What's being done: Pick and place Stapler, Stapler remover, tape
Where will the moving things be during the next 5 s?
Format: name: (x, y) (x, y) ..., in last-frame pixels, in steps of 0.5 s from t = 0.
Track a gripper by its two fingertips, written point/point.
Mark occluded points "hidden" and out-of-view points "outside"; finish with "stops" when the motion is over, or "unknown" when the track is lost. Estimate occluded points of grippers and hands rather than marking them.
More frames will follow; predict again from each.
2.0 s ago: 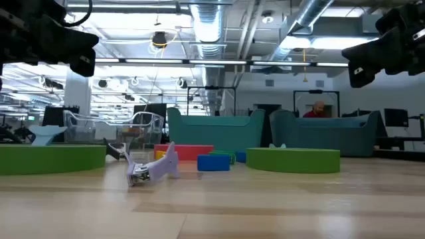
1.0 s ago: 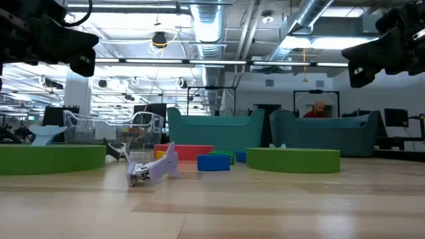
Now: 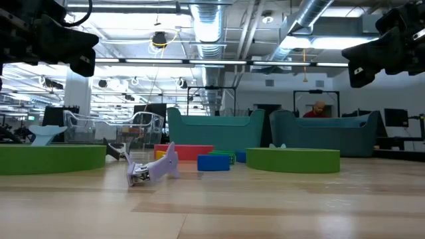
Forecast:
robot's left gripper: (97, 40)/(97, 39) (97, 40)/(97, 39) (97, 40)/(97, 39) (97, 40)/(97, 40) (97, 40)/(97, 39) (97, 40)/(97, 39) (97, 40)/(97, 39) (96, 17)/(96, 17) outside outside outside

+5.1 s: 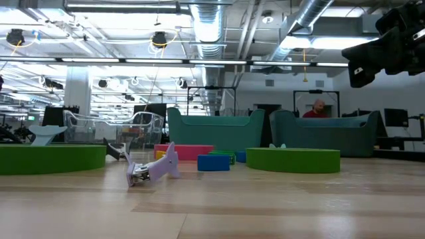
robot's left gripper: outside outside outside (178, 1)/outside (179, 39)/(171, 32) (163, 77)/(150, 73) (153, 103)/(138, 103) (148, 130)/(130, 130) (144, 142)/(126, 143) (136, 148)/(117, 148) (133, 147)/(119, 147)

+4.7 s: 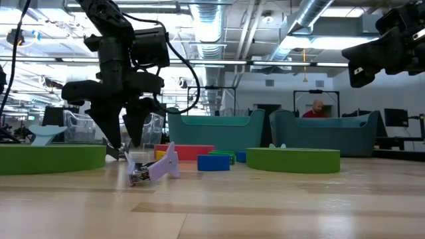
dark grey mini stapler: (118, 149) (118, 149) (118, 149) (118, 149) (118, 149) (118, 149) (122, 150) (125, 144) (132, 127) (148, 102) (159, 89)
robot's left gripper: (136, 147)/(118, 148) (131, 147)/(120, 147) (131, 147)/(123, 147) (135, 143)/(121, 143) (136, 142)/(128, 142) (134, 143)/(128, 143) (131, 143)/(130, 143) (122, 142)/(121, 142) (139, 110)/(139, 110) (143, 98)/(143, 98) (161, 76)/(161, 76)

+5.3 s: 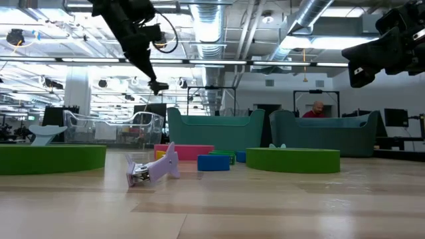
dark grey mini stapler: (158, 86) (148, 91) (140, 118) (134, 138) (131, 141) stops
robot's left gripper: (154, 79)/(154, 79) (142, 84)/(142, 84) (140, 85)/(140, 85) (139, 85)/(140, 85) (151, 81)/(152, 81) (167, 69)/(166, 68) (170, 50)/(166, 47) (152, 24)/(145, 16) (139, 12)/(132, 0) (102, 49)/(90, 38) (88, 92)/(58, 70)

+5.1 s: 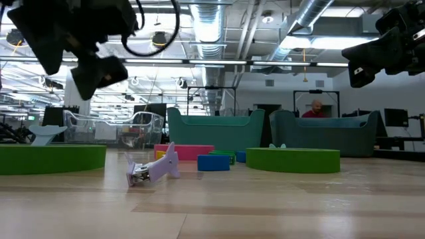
light blue mini stapler: (46, 138) (46, 138) (46, 138) (46, 138) (46, 138) (46, 138) (45, 138) (41, 137) (38, 136) (42, 129) (72, 102)
robot's left gripper: (84, 99)/(52, 74) (93, 97)/(58, 68) (91, 129)/(62, 110) (82, 132)/(55, 115) (69, 131)/(35, 113) (64, 134)/(36, 121) (58, 133)/(39, 124) (56, 131)/(45, 126) (51, 129)/(50, 128) (51, 116)/(50, 116) (76, 82)/(76, 82)

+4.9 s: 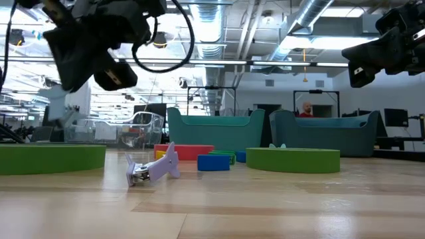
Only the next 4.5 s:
light blue mini stapler: (60, 108) (116, 82) (155, 79) (154, 78) (148, 86) (143, 108) (139, 126) (135, 143) stops
robot's left gripper: (69, 88)/(69, 88) (128, 62)/(128, 62) (161, 69)/(161, 69) (155, 67)/(155, 67) (148, 77)/(149, 77) (147, 101)/(148, 101) (147, 104)/(148, 103) (149, 98)/(155, 95) (160, 75)/(164, 70) (169, 59)/(170, 52)

